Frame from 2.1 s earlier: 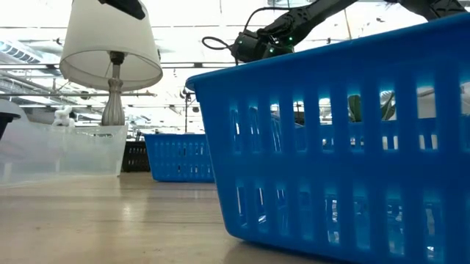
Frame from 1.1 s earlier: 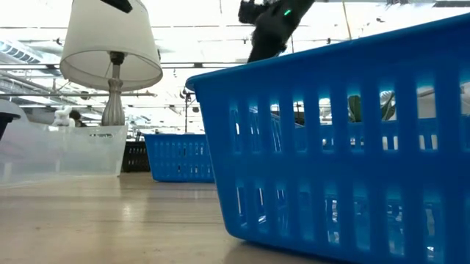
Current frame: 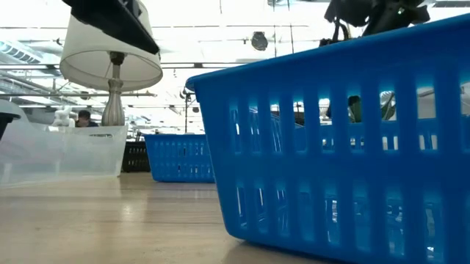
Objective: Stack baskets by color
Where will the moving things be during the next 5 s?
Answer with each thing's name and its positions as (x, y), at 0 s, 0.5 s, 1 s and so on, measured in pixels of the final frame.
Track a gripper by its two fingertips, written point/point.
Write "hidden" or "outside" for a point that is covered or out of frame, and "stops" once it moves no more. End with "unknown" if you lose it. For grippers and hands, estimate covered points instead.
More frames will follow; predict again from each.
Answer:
blue slotted plastic basket: (389, 157) (389, 157) (389, 157) (389, 157) (389, 157) (389, 157) (385, 155) (375, 149) (343, 120) (288, 81) (245, 63)
robot's left gripper: (158, 50)/(152, 46) (160, 62)/(155, 60) (160, 63)/(155, 60) (160, 62)/(156, 60) (161, 62)/(156, 59) (161, 62)/(156, 59) (161, 62)/(156, 59) (161, 62)/(156, 59) (168, 53)/(163, 49) outside outside
robot's right gripper: (326, 113)/(326, 111) (336, 132)/(335, 128) (336, 143)/(333, 137) (344, 146)/(340, 140) (341, 144)/(339, 141) (339, 143)/(338, 142) (340, 144)/(339, 140) (353, 150)/(352, 148) (314, 97)/(314, 97) (271, 49)/(271, 49) (218, 41)/(218, 41)

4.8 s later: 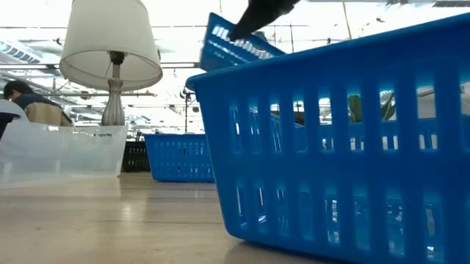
blue slotted plastic basket: (250, 62) (239, 65) (237, 63) (238, 56) (236, 47) (211, 16) (198, 60) (209, 106) (205, 118) (202, 126) (198, 143)
robot's left gripper: outside (214, 24)/(211, 30) (211, 50)/(209, 55) (209, 52)/(209, 53) (198, 51)/(197, 52) (169, 6)/(169, 6) (158, 56)/(158, 56) (173, 102)/(172, 103) (170, 107)/(168, 108) (173, 108)/(168, 110) (179, 95)/(170, 98)
robot's right gripper: (230, 39)/(230, 39) (218, 41)/(218, 41) (217, 40)/(217, 40) (214, 25)/(213, 25) outside outside outside stops

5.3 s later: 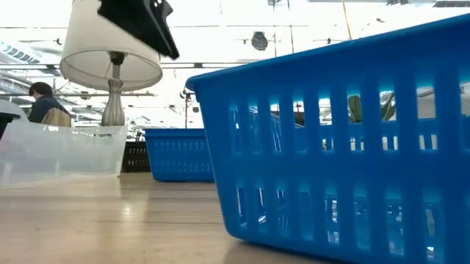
robot's left gripper: (178, 58)/(170, 56) (180, 42)/(171, 37) (184, 30)/(176, 23) outside outside outside outside (35, 11)/outside (13, 71)/outside (5, 88)/outside (16, 107)/outside

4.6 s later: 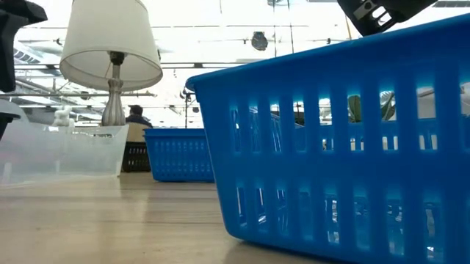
clear plastic bin: (54, 150) (50, 150) (46, 150) (46, 150) (46, 150) (48, 140) (57, 116) (116, 60) (177, 36) (216, 56) (231, 65)
robot's left gripper: (8, 92)/outside (11, 108)/outside (2, 100)/outside outside (4, 105)/outside outside outside outside (141, 21)/(140, 21) (165, 62)/(164, 62) (172, 52)/(170, 53)
robot's right gripper: outside outside outside outside outside outside outside outside outside (221, 20)/(222, 16) (243, 52)/(242, 44)

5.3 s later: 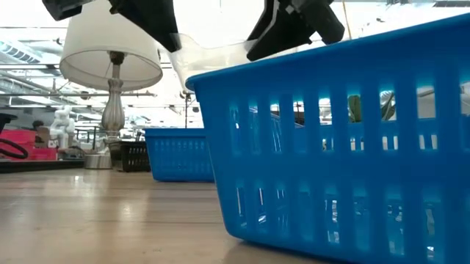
clear plastic bin: (238, 69) (242, 60) (247, 43) (247, 35) (244, 34) (244, 37) (247, 54) (250, 73) (254, 102) (257, 131) (259, 142)
robot's left gripper: (179, 48)/(178, 49) (181, 44)/(179, 45) (197, 21)/(186, 39) outside (230, 18)/(230, 20) (233, 37)/(233, 38) (233, 41)/(233, 41) (236, 62)/(236, 63) (248, 74)/(248, 74) (241, 93)/(241, 93) (240, 114)/(240, 114)
robot's right gripper: (247, 56)/(246, 48) (249, 55)/(249, 55) (250, 39)/(250, 38) (249, 33)/(249, 33) (248, 33)/(248, 33) (248, 33)/(248, 33) (244, 23)/(244, 22) outside outside outside outside

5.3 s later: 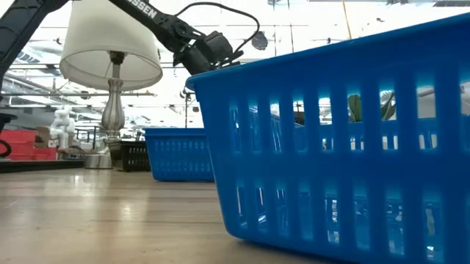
blue slotted plastic basket: (345, 147) (345, 147) (345, 147) (345, 147) (345, 147) (345, 147) (344, 147) (338, 144) (338, 135) (339, 126) (339, 121)
robot's left gripper: (240, 117)/(240, 117) (238, 118)/(238, 119) (235, 84)/(237, 83) (202, 23)/(199, 18) outside (173, 9)/(167, 2) outside outside stops
robot's right gripper: outside outside outside outside outside outside/(355, 20) outside/(458, 74) outside outside/(468, 97) outside/(450, 134) (432, 3)/(429, 5)

